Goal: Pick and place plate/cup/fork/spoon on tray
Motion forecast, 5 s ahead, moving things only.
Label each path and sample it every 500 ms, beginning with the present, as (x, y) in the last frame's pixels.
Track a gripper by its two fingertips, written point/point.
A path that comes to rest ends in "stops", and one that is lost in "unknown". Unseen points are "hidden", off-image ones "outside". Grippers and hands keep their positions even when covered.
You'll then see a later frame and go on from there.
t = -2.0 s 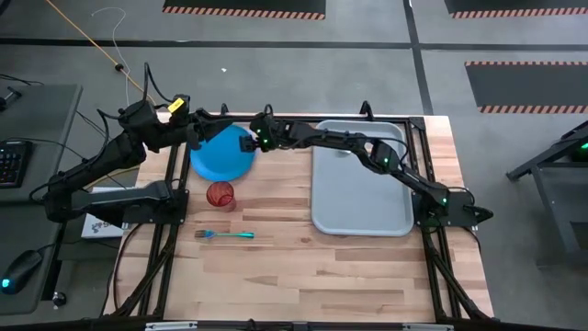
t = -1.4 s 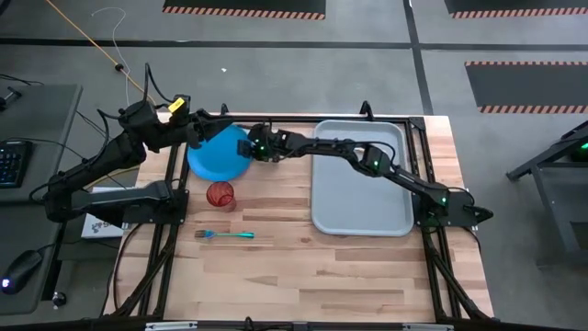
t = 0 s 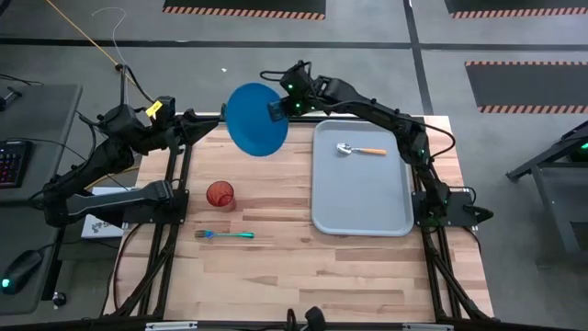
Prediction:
blue plate: (256, 120) (287, 130) (317, 141) (343, 153) (347, 169) (353, 181) (359, 184) stops
robot's left gripper: (220, 119)/(219, 122) (220, 119)/(219, 122) (220, 118)/(219, 121) (218, 117)/(215, 121) (231, 120)/(229, 124) (252, 121)/(251, 125) (257, 122)/(255, 126) (257, 122)/(255, 126) (257, 122)/(255, 126) (254, 123)/(252, 127) (248, 182)/(247, 185)
robot's right gripper: (283, 108)/(283, 108) (291, 115)/(291, 115) (331, 112)/(331, 112) (374, 141)/(374, 141) (388, 169)/(388, 169) (385, 176)/(385, 176) (390, 185)/(390, 185) (390, 185)/(390, 185) (388, 186)/(395, 188) (375, 155)/(382, 156) (370, 147)/(375, 146)

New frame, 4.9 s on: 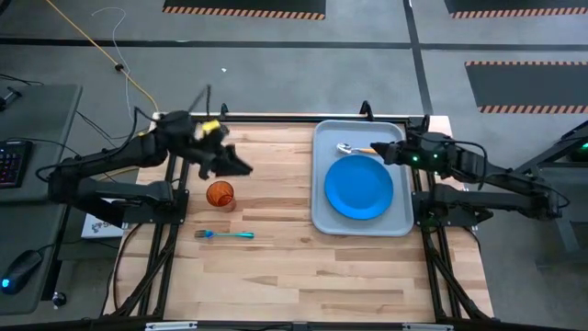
translucent red cup: (220, 196) (220, 196) (220, 196) (223, 194) (236, 186) (291, 193) (320, 210) (328, 208) (328, 203) (321, 203) (320, 211)
robot's left gripper: (252, 171)/(250, 174) (226, 174)/(232, 181) (213, 178)/(221, 187) (210, 182)/(219, 190) (223, 182)/(224, 183) (286, 175)/(286, 175) (321, 200)/(321, 200) (322, 195)/(322, 196) (330, 189)/(330, 189) (320, 189)/(320, 189) (318, 199)/(318, 199)
robot's right gripper: (371, 144)/(376, 144) (364, 151)/(370, 151) (359, 157)/(366, 156) (359, 157)/(366, 157) (359, 157)/(365, 156) (366, 142)/(369, 141) (372, 139)/(375, 138) stops

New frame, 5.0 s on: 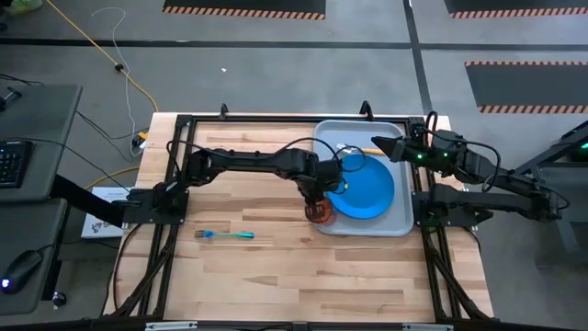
robot's left gripper: (318, 199)/(318, 199) (321, 197)/(321, 199) (323, 192)/(324, 201) (326, 185)/(327, 195) (319, 149)/(322, 159) (286, 128)/(288, 135) (267, 114)/(271, 121) stops
robot's right gripper: (372, 139)/(375, 138) (372, 138)/(375, 138) (372, 139)/(375, 138) (372, 139)/(375, 138) (362, 163)/(363, 162) (345, 201)/(351, 199) (332, 198)/(342, 197) (330, 203)/(340, 200) (329, 206)/(339, 203) (330, 204)/(335, 203) (342, 195)/(342, 195)

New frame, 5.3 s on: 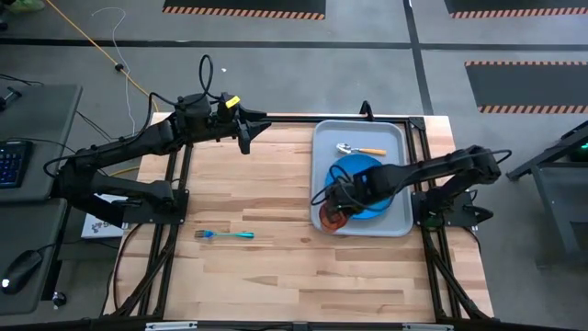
iridescent teal fork: (224, 234) (224, 234) (224, 234) (224, 234) (224, 234) (224, 234) (224, 234) (224, 234) (225, 234) (225, 233) (253, 189)
robot's left gripper: (266, 114)/(271, 122) (266, 114)/(271, 122) (269, 116)/(274, 124) (271, 118)/(274, 126) (271, 124)/(273, 132) (239, 191)/(240, 199) (217, 226)/(219, 235) (214, 227)/(214, 237) (209, 229)/(209, 239) (207, 231)/(207, 236) (236, 197)/(237, 203)
robot's right gripper: (344, 209)/(345, 209) (345, 208)/(345, 208) (345, 205)/(345, 205) (346, 205)/(348, 205) (353, 198)/(362, 196) (372, 174)/(383, 171) (373, 174)/(384, 171) (373, 174)/(384, 170) (373, 174)/(384, 170) (373, 173)/(384, 169) (358, 175)/(368, 171)

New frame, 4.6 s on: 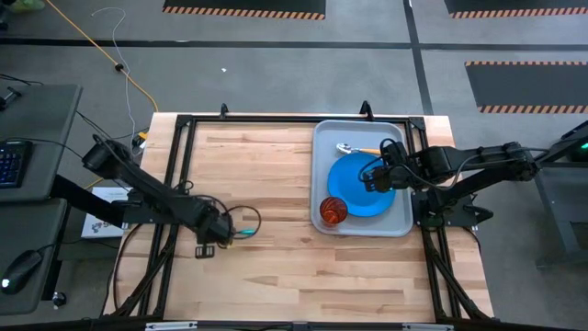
iridescent teal fork: (225, 233) (260, 178) (290, 155) (298, 153) (299, 154) (319, 156) (350, 152) (339, 142) (317, 131) (303, 124) (301, 122)
robot's left gripper: (209, 231)/(209, 236) (248, 180)/(249, 186) (279, 146)/(280, 153) (286, 152)/(286, 159) (286, 153)/(286, 159) (290, 149)/(292, 161) (303, 123)/(305, 131) (309, 119)/(307, 111) (305, 108)/(303, 99) (304, 107)/(302, 98) (304, 104)/(304, 103)
robot's right gripper: (373, 173)/(384, 169) (348, 177)/(358, 173) (323, 150)/(330, 150) (318, 152)/(326, 151) (323, 151)/(323, 151) (335, 152)/(335, 152) (349, 137)/(349, 137) (336, 119)/(336, 119) (315, 131)/(315, 131) (316, 140)/(316, 140) (318, 142)/(318, 142)

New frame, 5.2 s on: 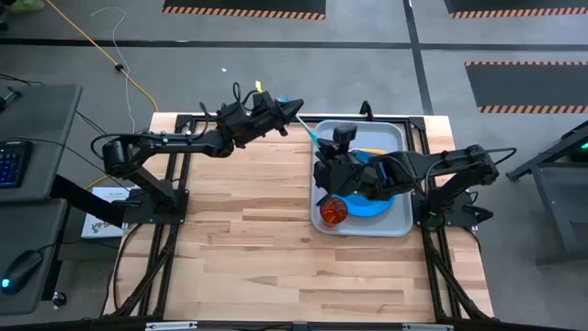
iridescent teal fork: (300, 121) (288, 105) (279, 101) (286, 114) (287, 116) (287, 116) (304, 108) (353, 113) (367, 149) (364, 143) (359, 142)
robot's left gripper: (303, 101)/(303, 101) (285, 75)/(285, 75) (278, 73)/(278, 73) (286, 85)/(286, 85) (287, 87)/(287, 87) (288, 88)/(288, 88) (291, 87)/(290, 87) (281, 98)/(273, 102) (275, 111)/(264, 118) stops
robot's right gripper: (319, 142)/(320, 140) (337, 149)/(344, 135) (337, 151)/(343, 145) (315, 149)/(316, 150) (305, 142)/(305, 143) (304, 144)/(304, 144) (320, 134)/(320, 134) (373, 138)/(373, 138) (383, 154)/(383, 154) (376, 146)/(376, 146) (374, 147)/(374, 147)

